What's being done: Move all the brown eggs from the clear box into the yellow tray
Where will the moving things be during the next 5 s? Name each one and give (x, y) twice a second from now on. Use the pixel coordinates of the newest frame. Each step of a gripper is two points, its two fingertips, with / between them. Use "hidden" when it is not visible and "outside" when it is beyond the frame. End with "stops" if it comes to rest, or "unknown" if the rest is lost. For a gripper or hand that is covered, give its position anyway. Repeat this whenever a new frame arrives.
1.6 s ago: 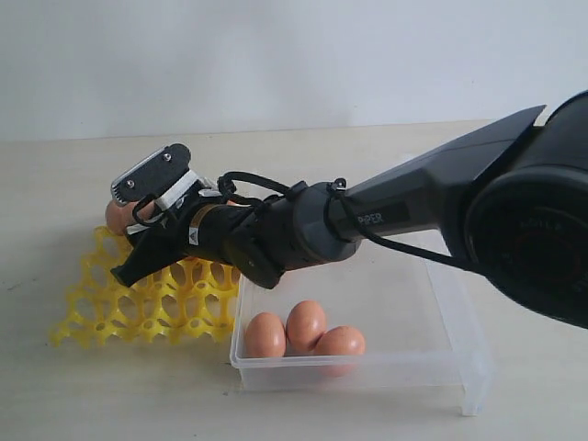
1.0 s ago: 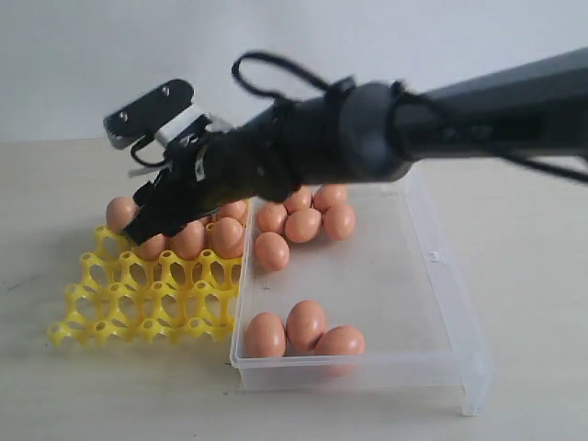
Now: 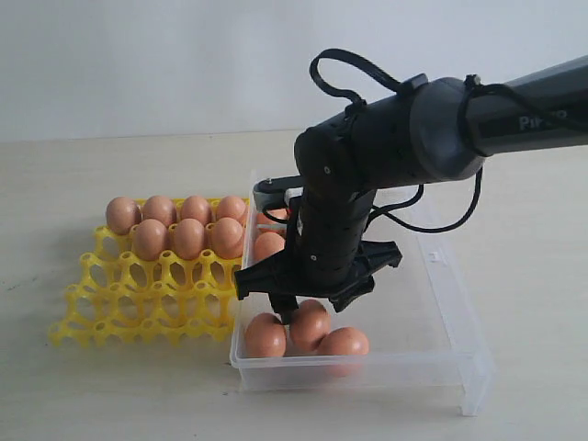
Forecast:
brown egg: (310, 324) hidden hidden hidden hidden (114, 241) stops
brown egg: (344, 348) (341, 347) (339, 345) (341, 339) (337, 345) (340, 345) (342, 345) (343, 345) (351, 348) (358, 347) hidden
robot's right gripper: (282, 317)/(333, 305) (291, 309)/(333, 296) (155, 161)/(192, 136) (72, 214)/(106, 185) (75, 231)/(110, 200) (187, 199)/(227, 165) (334, 295)/(361, 254) (317, 343)/(344, 303) (324, 367)/(349, 326) (341, 352)/(359, 315) (211, 195)/(243, 171)

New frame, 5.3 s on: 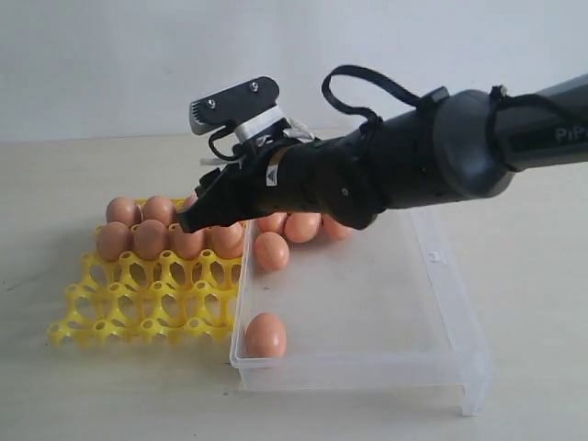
brown egg: (266, 336) (266, 336) (266, 336) (266, 336) (266, 336) (266, 336) (266, 333) (266, 298) hidden hidden hidden
robot's right gripper: (199, 195)/(235, 177) (195, 220)/(230, 206) (198, 248)/(232, 233) (186, 239)/(228, 219) (231, 218)/(283, 208) (249, 323)/(301, 315) (243, 334)/(284, 325) (242, 306)/(283, 295) (189, 213)/(228, 199) (159, 249)/(195, 231) (158, 254)/(193, 234)

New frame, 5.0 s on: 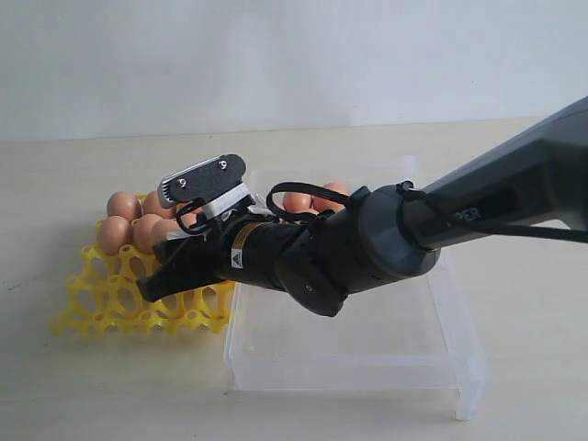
brown egg: hidden hidden hidden (271, 252) (272, 252) (277, 251) hidden hidden hidden hidden (139, 263)
robot's right gripper: (158, 254)/(193, 234) (153, 249)/(198, 223) (233, 210)/(285, 208) (253, 225)/(301, 223) (256, 250)/(302, 244) (258, 256)/(294, 250) (233, 176)/(269, 161) (105, 227)/(143, 202) (109, 252)/(144, 226) (114, 262)/(153, 232) (132, 234)/(177, 199)

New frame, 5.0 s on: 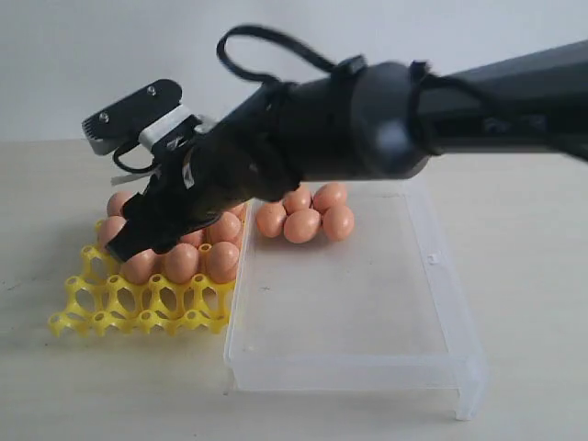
brown egg: (302, 225) (302, 225) (302, 225) (302, 225) (301, 226) hidden hidden hidden hidden (100, 260) (100, 260)
brown egg: (339, 221) (340, 222) (342, 223) (349, 221) (354, 216) (348, 214) hidden hidden hidden (348, 214) (348, 214)
robot's right gripper: (139, 232)/(184, 196) (281, 190)/(332, 187) (288, 194)/(327, 218) (285, 211)/(320, 238) (293, 215)/(328, 231) (82, 149)/(127, 124) (58, 244)/(95, 212) (73, 261)/(108, 229) (74, 249)/(116, 210) (273, 177)/(325, 156) (326, 196)/(375, 201)

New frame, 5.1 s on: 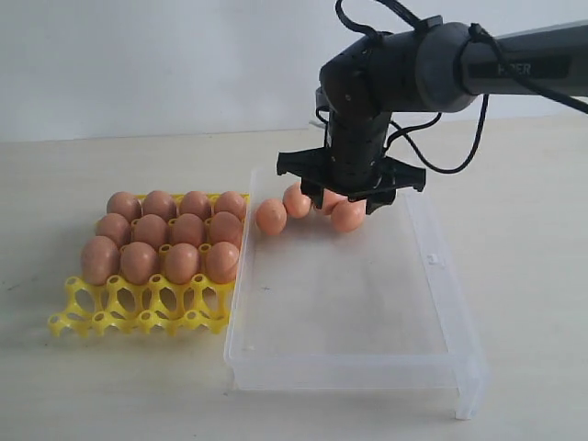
brown egg: (348, 214) (348, 214) (348, 214) (347, 217) hidden hidden hidden hidden hidden (215, 294) (215, 296)
robot's right gripper: (320, 202)/(367, 208) (330, 197)/(374, 210) (333, 189)/(373, 206) (338, 202)/(369, 212) (342, 227)/(378, 231) (330, 208)/(366, 203) (295, 208)/(329, 197) (287, 201)/(322, 189) (180, 229)/(212, 203) (172, 271)/(203, 243) (171, 272)/(202, 241)

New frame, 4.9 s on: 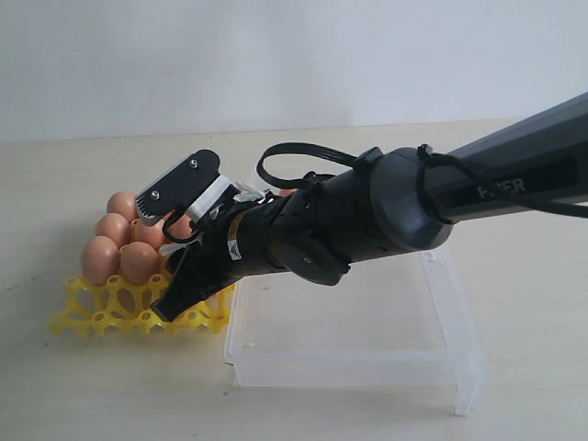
robot's right gripper: (172, 271)/(202, 241) (172, 271)/(211, 231) (297, 205)/(345, 189) (319, 226)/(322, 181) (318, 219)/(322, 176) (321, 217)/(325, 177) (334, 217)/(339, 185) (254, 182)/(278, 149) (152, 237)/(187, 202) (138, 278)/(177, 251) (136, 284)/(175, 258)

